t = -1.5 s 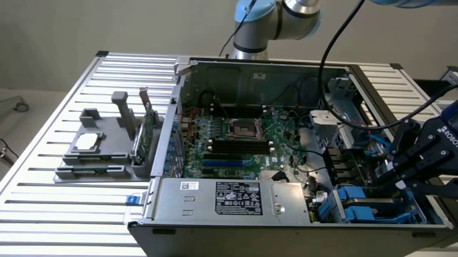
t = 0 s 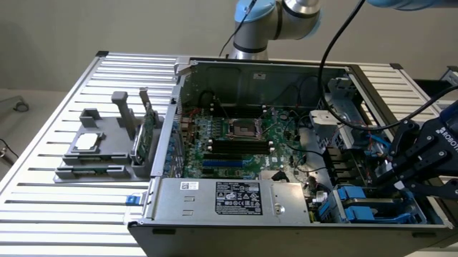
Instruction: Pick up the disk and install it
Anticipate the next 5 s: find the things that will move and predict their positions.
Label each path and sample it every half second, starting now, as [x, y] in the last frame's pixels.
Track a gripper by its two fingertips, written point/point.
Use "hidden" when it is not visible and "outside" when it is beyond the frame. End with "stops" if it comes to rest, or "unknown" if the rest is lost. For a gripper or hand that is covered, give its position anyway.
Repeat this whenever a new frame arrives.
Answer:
gripper: [383, 189]/[381, 185] [383, 189]/[381, 185] [383, 189]/[381, 185] [383, 189]/[381, 185] [383, 189]/[381, 185] [383, 189]/[381, 185] [382, 191]/[380, 187] [382, 192]/[380, 188] [382, 192]/[380, 188] [383, 194]/[379, 186] [388, 198]/[378, 178]

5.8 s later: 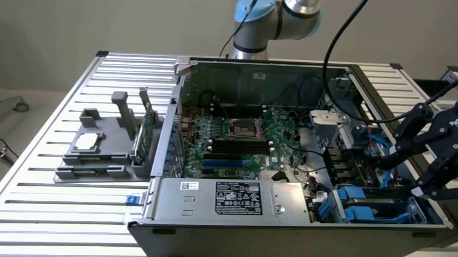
gripper: [397, 194]/[383, 168] [401, 190]/[387, 164] [398, 186]/[385, 159] [392, 184]/[379, 157] [387, 186]/[375, 158] [387, 186]/[375, 158] [387, 186]/[375, 158] [387, 185]/[375, 158] [379, 184]/[368, 157] [367, 179]/[356, 153] [361, 168]/[352, 143]

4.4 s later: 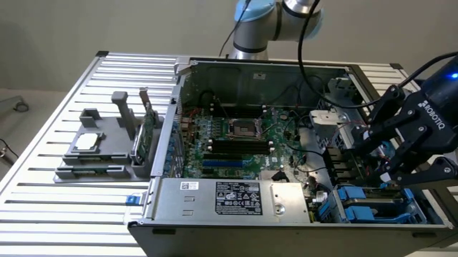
gripper: [369, 181]/[358, 154] [362, 169]/[352, 144] [362, 167]/[352, 143] [366, 168]/[356, 144] [370, 169]/[360, 145] [368, 166]/[359, 148] [367, 167]/[358, 148] [369, 168]/[360, 150] [369, 167]/[363, 153] stops

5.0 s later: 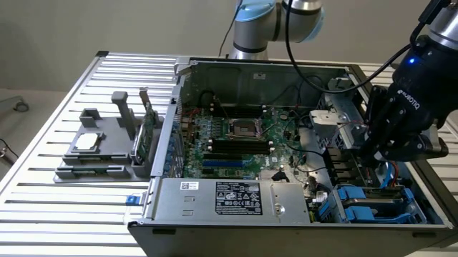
gripper: [369, 165]/[363, 155] [369, 164]/[364, 156] [370, 163]/[367, 157] [370, 162]/[369, 158] [371, 162]/[369, 159] [372, 165]/[370, 162] [372, 172]/[370, 168] [371, 175]/[369, 171] [373, 178]/[371, 174] [375, 180]/[374, 177] [375, 184]/[373, 180]

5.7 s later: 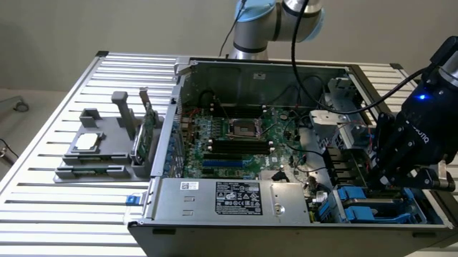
gripper: [374, 185]/[372, 182] [374, 186]/[373, 182] [375, 186]/[373, 182] [374, 186]/[372, 183] [374, 187]/[372, 183] [374, 187]/[372, 183] [374, 188]/[373, 184] [374, 188]/[372, 185] [374, 189]/[372, 185] [374, 190]/[372, 185] [377, 195]/[370, 180]

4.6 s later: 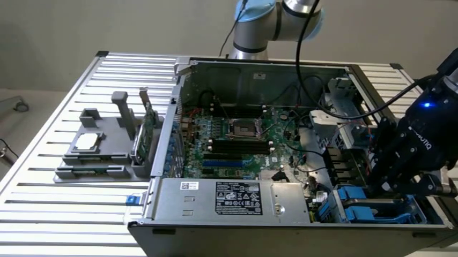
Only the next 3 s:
gripper: [374, 190]/[372, 185] [377, 194]/[370, 179] [378, 193]/[371, 178] [373, 191]/[365, 176] [361, 187]/[357, 178] [352, 182]/[352, 181] [352, 181]/[352, 181]

